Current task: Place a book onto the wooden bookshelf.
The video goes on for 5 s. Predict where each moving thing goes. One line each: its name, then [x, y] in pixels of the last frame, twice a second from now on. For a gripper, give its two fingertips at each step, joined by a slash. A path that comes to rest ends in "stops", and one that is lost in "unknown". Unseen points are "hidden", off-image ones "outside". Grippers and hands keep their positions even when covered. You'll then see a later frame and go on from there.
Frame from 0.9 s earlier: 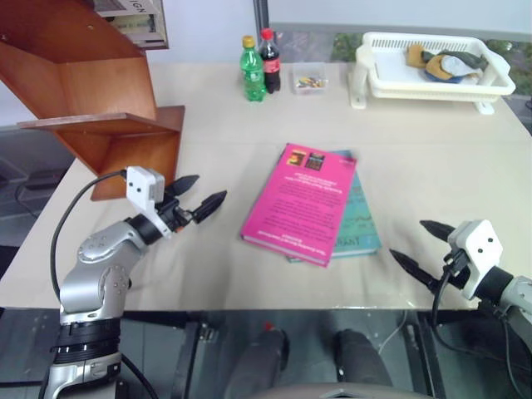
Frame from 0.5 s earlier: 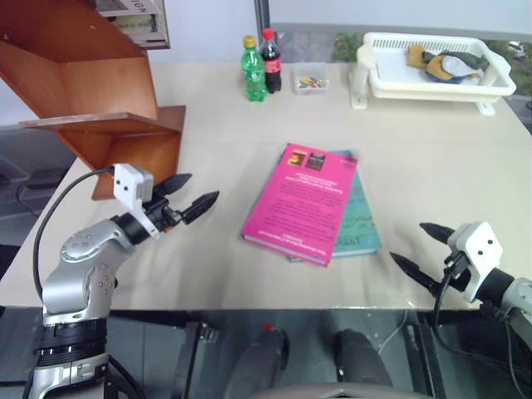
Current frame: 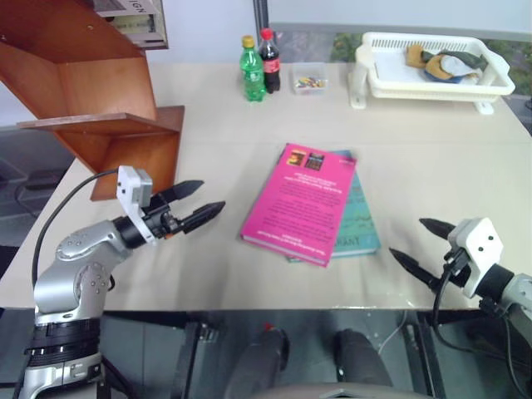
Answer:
pink book: [300, 204] [300, 204] [300, 204] [300, 204] [297, 201] [288, 194] [278, 182] [262, 132] [203, 81] [100, 71] [83, 86]
teal book: [325, 204] [325, 204] [325, 204] [325, 204] [325, 204] [325, 204] [325, 204] [321, 179] [313, 162] stops
left gripper: [204, 182]/[225, 202] [221, 209]/[236, 226] [237, 210]/[249, 217] [253, 211]/[261, 209] [261, 209]/[268, 202] [257, 205]/[264, 197] [251, 199]/[258, 191] [224, 156]/[238, 163] [148, 89]/[174, 115] [38, 68]/[62, 96] [46, 81]/[61, 105]
right gripper: [419, 219]/[389, 248] [408, 214]/[380, 245] [399, 214]/[371, 253] [389, 214]/[363, 261] [387, 213]/[360, 264] [387, 210]/[359, 260] [383, 208]/[356, 256] [372, 202]/[350, 250] [362, 184]/[343, 234] [355, 114]/[327, 175] [347, 97]/[315, 157]

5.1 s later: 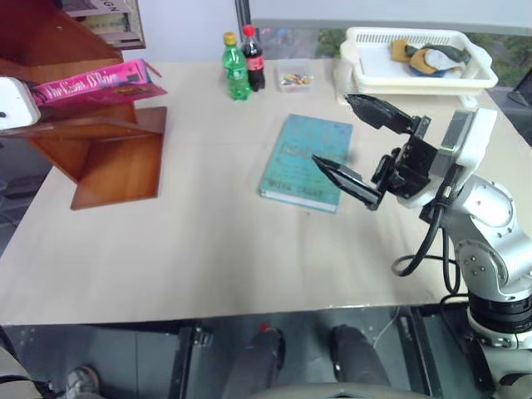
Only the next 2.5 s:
pink book: [83, 90] [81, 105] stops
left gripper: [53, 84]/[66, 108] [26, 91]/[51, 145] outside [196, 96]/[215, 97] [146, 81]/[173, 85] [198, 119]/[207, 115]
right gripper: [345, 96]/[313, 155] [345, 108]/[313, 165] [343, 116]/[318, 170] [353, 113]/[322, 169] [356, 111]/[322, 165] [355, 121]/[324, 174]

